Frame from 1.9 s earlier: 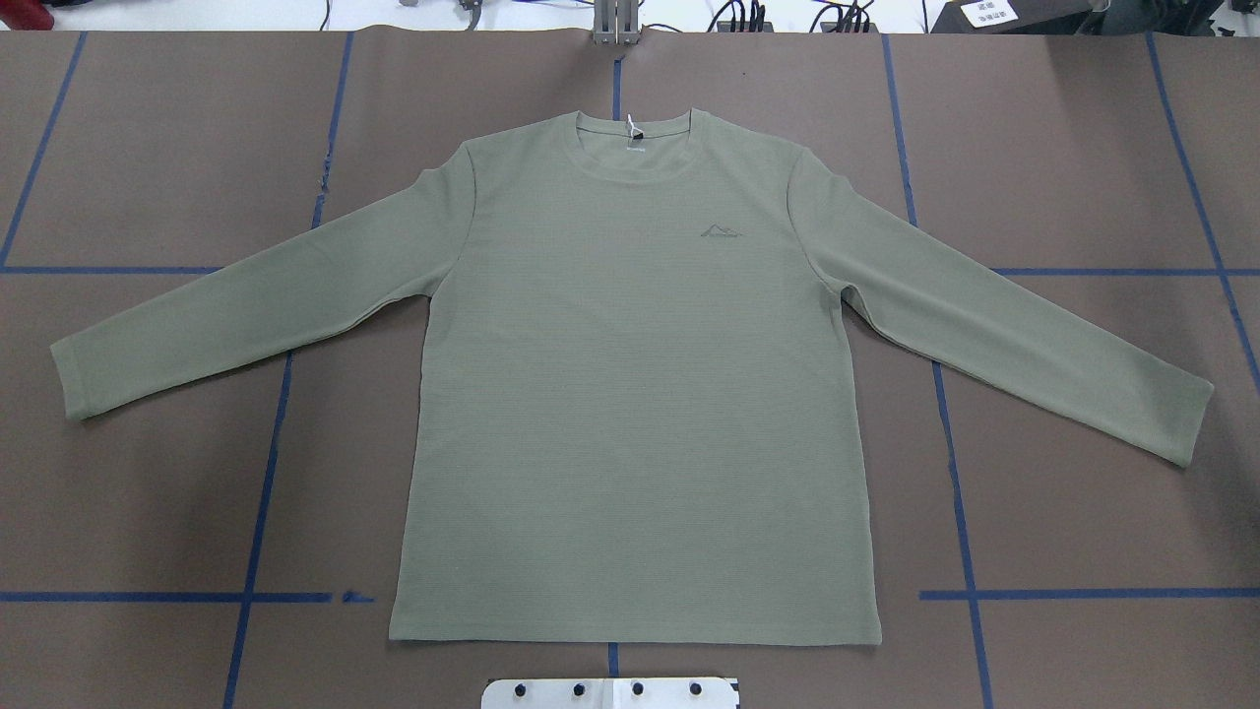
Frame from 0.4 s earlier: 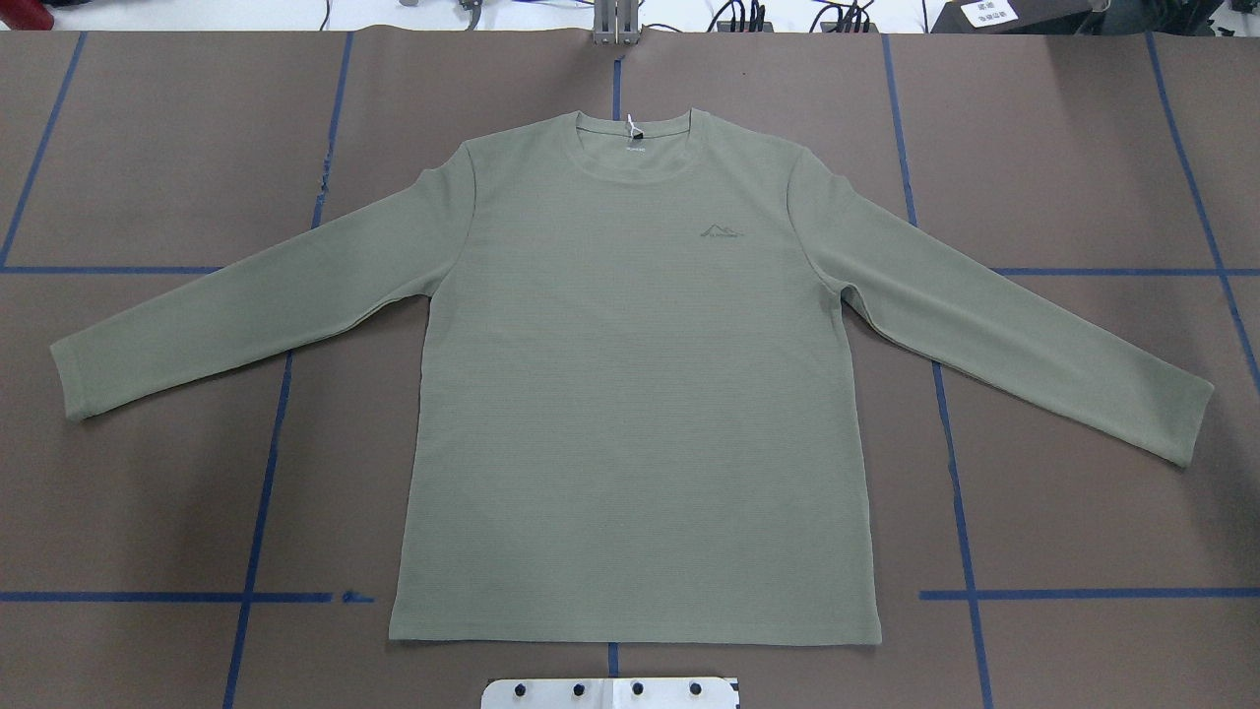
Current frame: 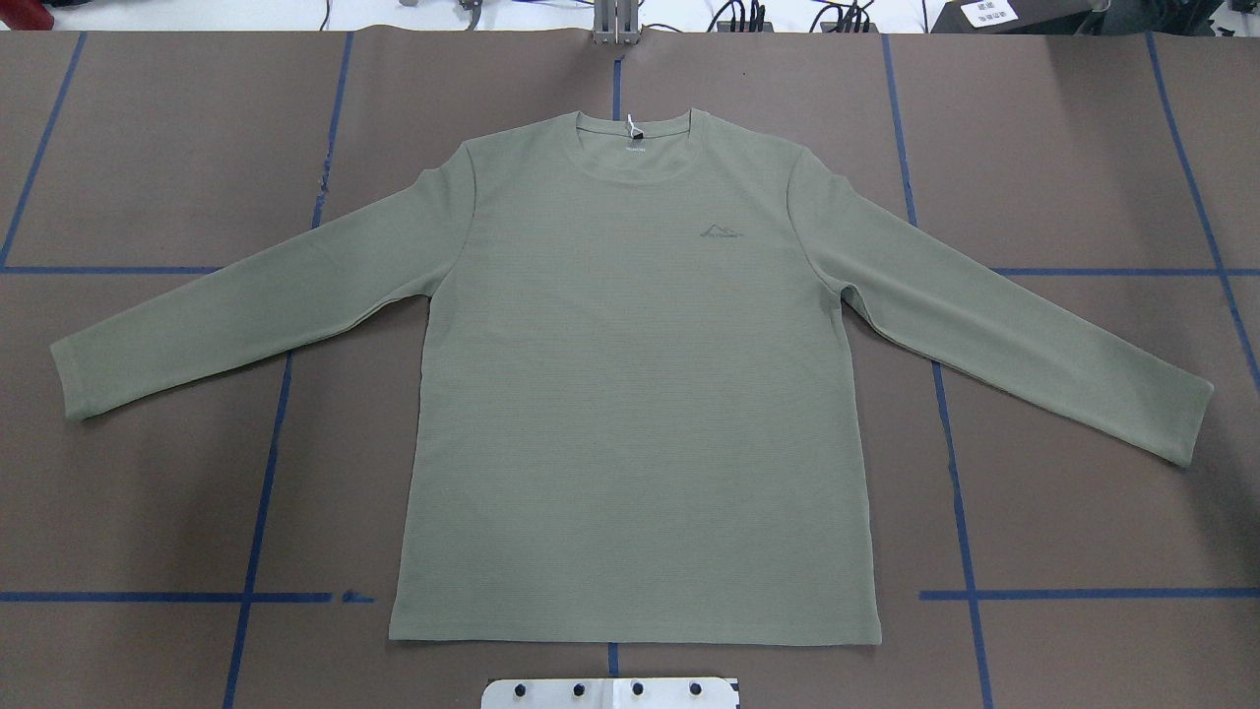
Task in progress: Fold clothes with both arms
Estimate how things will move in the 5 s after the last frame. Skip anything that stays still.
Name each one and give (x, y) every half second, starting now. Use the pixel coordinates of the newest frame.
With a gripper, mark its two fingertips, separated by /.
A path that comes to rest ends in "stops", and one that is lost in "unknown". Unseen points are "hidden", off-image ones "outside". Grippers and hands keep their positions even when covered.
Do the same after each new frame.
green long-sleeved shirt: (634, 376) (634, 376) (634, 376) (634, 376) (634, 376) (634, 376) (634, 376) (631, 376) (621, 376) (612, 376) (603, 378)
robot's right gripper: outside (1230, 359)/outside (1203, 381)/outside (1182, 371)/(1239, 374) (1178, 378)/(1233, 381) (1182, 385)/(1220, 386) (1196, 388)/(1198, 388) (1149, 353)/(1150, 353) (1012, 267)/(1014, 267) (847, 203)/(849, 205) (721, 182)/(723, 183)

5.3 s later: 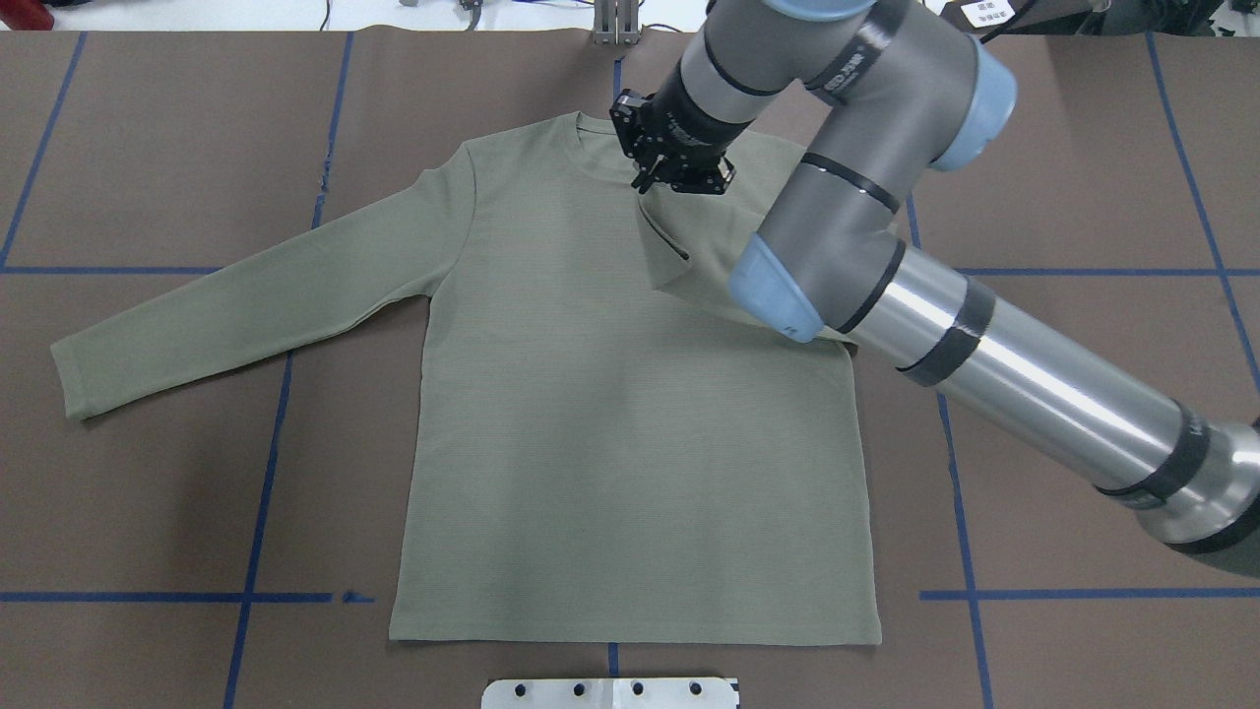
robot's left gripper: outside outside outside outside outside outside/(37, 293) (18, 330)/(68, 338) (30, 341)/(71, 347) (39, 344)/(72, 350) stops
robot's right gripper: (637, 186)/(639, 187) (506, 222)/(508, 223) (470, 234)/(472, 235) (439, 235)/(449, 240) (419, 209)/(479, 242) (592, 194)/(660, 236) (679, 213)/(748, 252) (687, 214)/(755, 253) stops

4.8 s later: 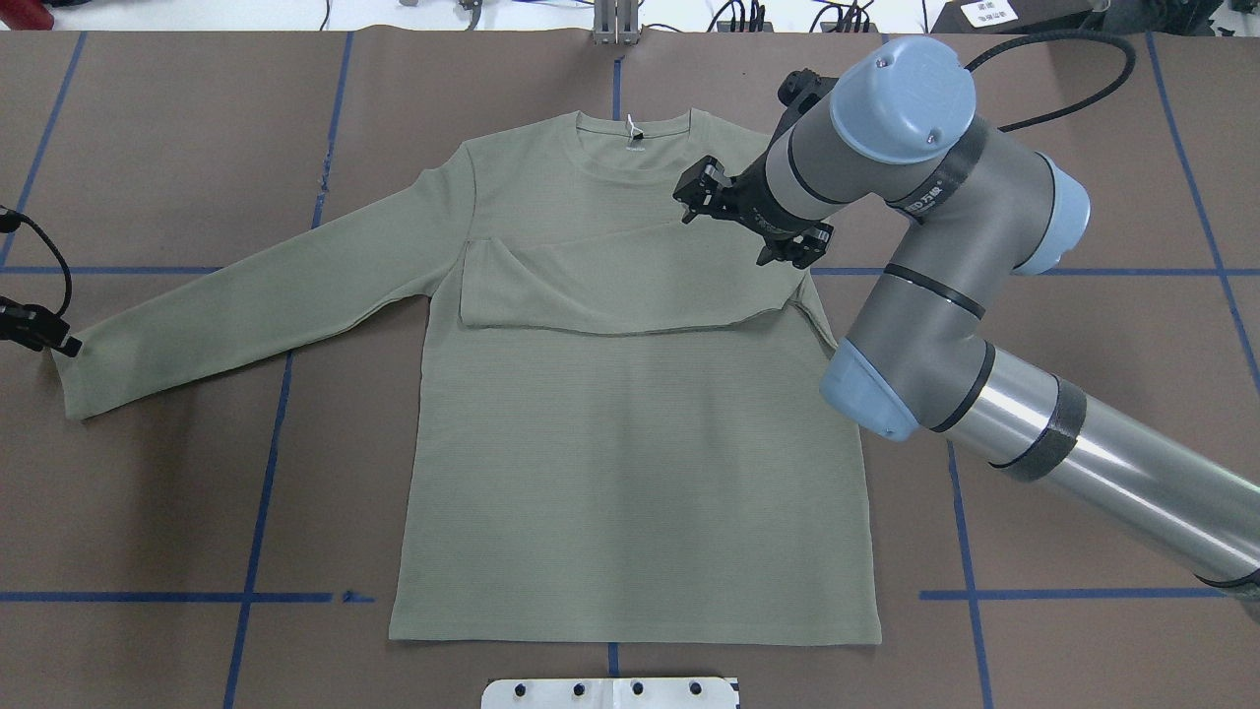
green long-sleeved shirt: (596, 382) (596, 382) (601, 383) (612, 385) (624, 388) (633, 390) stops
robot's left gripper: (45, 345)/(77, 351) (53, 347)/(74, 351) (86, 347)/(87, 347) (168, 300)/(170, 300) (448, 256)/(450, 256) (706, 241)/(707, 240) (823, 305)/(825, 304) (838, 322)/(841, 321) (741, 331)/(803, 308) (557, 319)/(615, 312) (481, 300)/(538, 297)
robot's right gripper: (689, 218)/(757, 256) (690, 219)/(758, 257) (696, 217)/(764, 256) (816, 214)/(885, 247) (1013, 239)/(1091, 260) (1100, 266)/(1180, 284) (1112, 278)/(1191, 296) (1114, 281)/(1192, 300) (1081, 282)/(1157, 304) (901, 363)/(969, 396) (795, 503)/(862, 542)

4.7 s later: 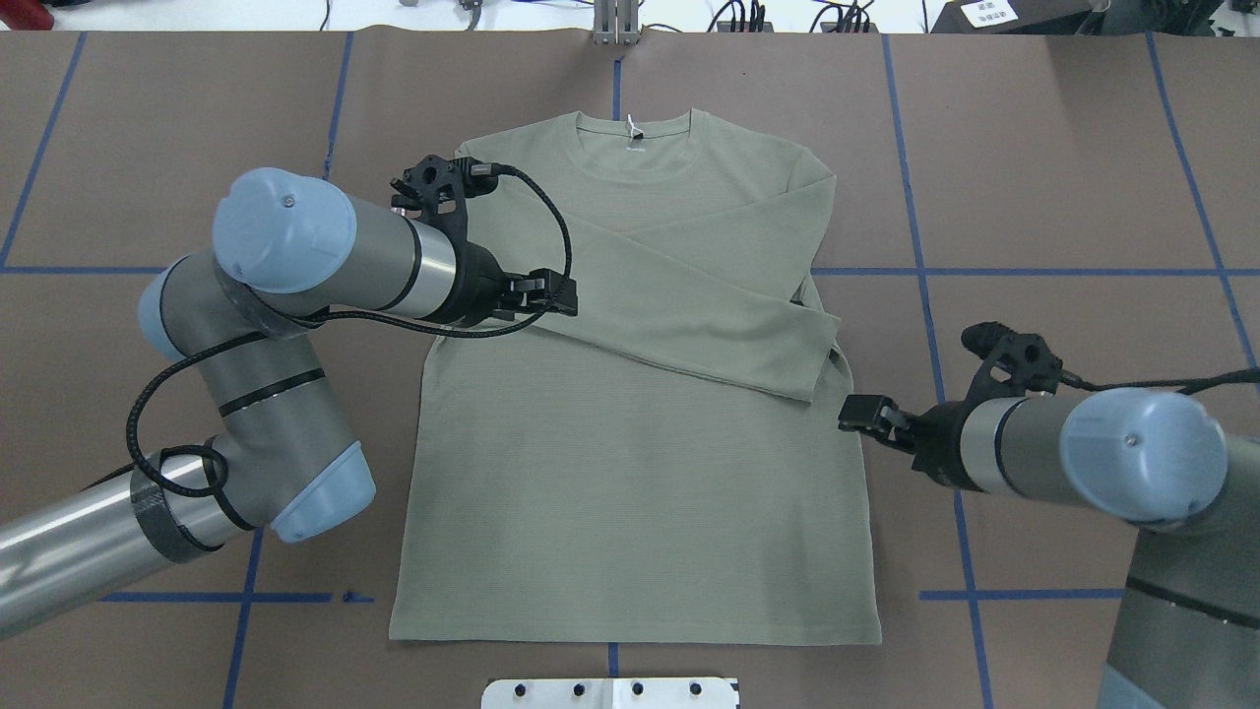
robot's left gripper: (516, 312)/(573, 308) (466, 294)/(522, 293) (455, 296)/(511, 295) (453, 297)/(509, 297) (453, 299)/(509, 299) (452, 299)/(508, 298) (448, 304)/(504, 301) (424, 406)/(485, 391) (398, 490)/(462, 474) (366, 558)/(432, 542) (366, 591)/(428, 576)
robot's right gripper: (844, 423)/(911, 459) (781, 551)/(844, 590) (810, 596)/(868, 633) (841, 605)/(893, 640) (848, 612)/(890, 639) (856, 623)/(878, 637) (864, 633)/(865, 635) (858, 630)/(860, 631) (857, 623)/(859, 625) (855, 611)/(857, 613) (856, 612)/(858, 613)

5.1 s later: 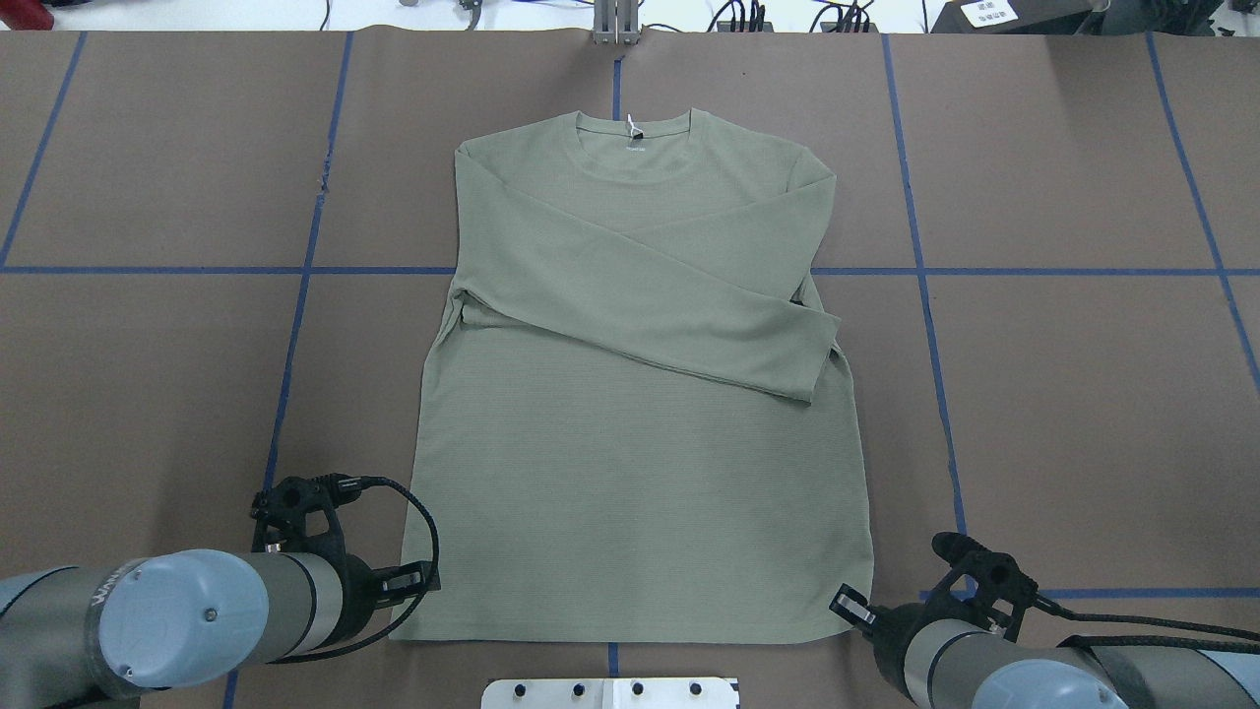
green long-sleeved shirt: (638, 392) (638, 392) (638, 392) (638, 392) (638, 392) (637, 398) (636, 403) (638, 346) (638, 303) (638, 286) (639, 276)
robot's left gripper: (367, 594)/(428, 580) (374, 616)/(424, 605) (377, 632)/(419, 623) (378, 639)/(415, 631) (397, 637)/(399, 636) (400, 652)/(401, 652) (376, 658)/(377, 658) (401, 517)/(402, 516) (423, 314)/(424, 314) (422, 245)/(423, 245) (438, 215)/(439, 215)
robot's right gripper: (856, 612)/(857, 614) (854, 615)/(856, 616) (853, 618)/(855, 619) (853, 620)/(855, 621) (852, 621)/(854, 622) (846, 639)/(848, 641) (873, 629)/(876, 630) (858, 477)/(861, 478) (839, 301)/(841, 302) (841, 224)/(843, 225) (840, 180)/(841, 181)

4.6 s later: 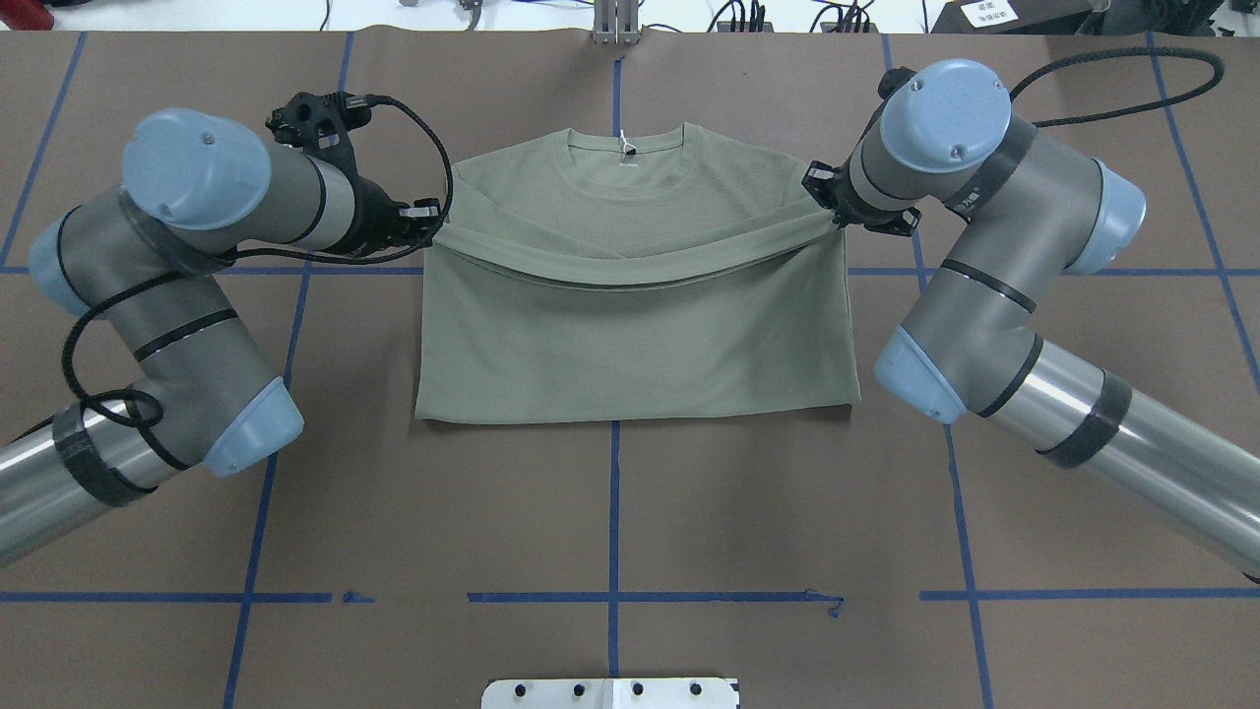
robot's left gripper: (426, 240)/(427, 240) (439, 212)/(440, 211) (429, 191)/(430, 191) (418, 187)/(419, 186) (421, 179)/(427, 177) (409, 165)/(438, 157) stops
robot's right gripper: (839, 218)/(841, 219) (840, 176)/(842, 177) (844, 176)/(845, 177) (844, 179)/(846, 180) (826, 166)/(843, 175) (828, 162)/(887, 197) (852, 258)/(913, 296) (825, 337)/(877, 380) (828, 353)/(868, 393) (834, 350)/(866, 385) (844, 368)/(848, 373)

